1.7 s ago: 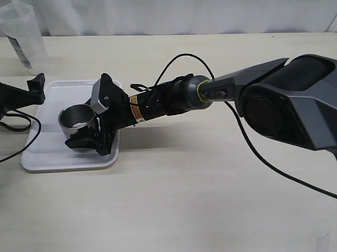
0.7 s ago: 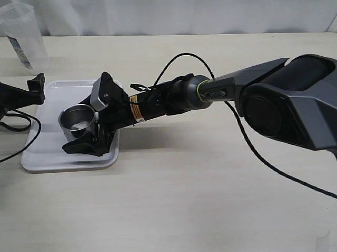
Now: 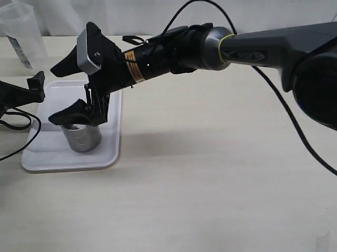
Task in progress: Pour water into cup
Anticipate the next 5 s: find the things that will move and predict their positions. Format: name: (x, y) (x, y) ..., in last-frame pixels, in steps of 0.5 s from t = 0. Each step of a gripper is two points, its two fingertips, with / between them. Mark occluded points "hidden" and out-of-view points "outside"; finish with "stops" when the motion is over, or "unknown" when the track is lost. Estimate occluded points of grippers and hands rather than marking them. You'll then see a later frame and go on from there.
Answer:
robot's left gripper: outside/(41, 76) outside/(41, 76) outside/(39, 69) outside/(22, 50) outside outside outside outside outside outside outside
robot's right gripper: (54, 120)/(55, 75) (42, 94)/(46, 45) (66, 72)/(86, 23) (132, 40)/outside (246, 32)/outside (307, 16)/outside stops

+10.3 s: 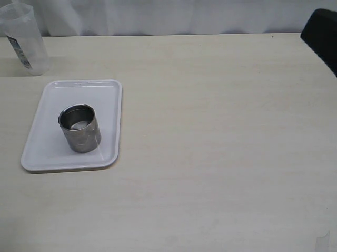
robot's right gripper: (308, 16)/outside (314, 6)/outside (313, 62)/outside (332, 146)/outside outside outside outside (332, 158)/outside (334, 157)/outside (334, 157)/outside outside

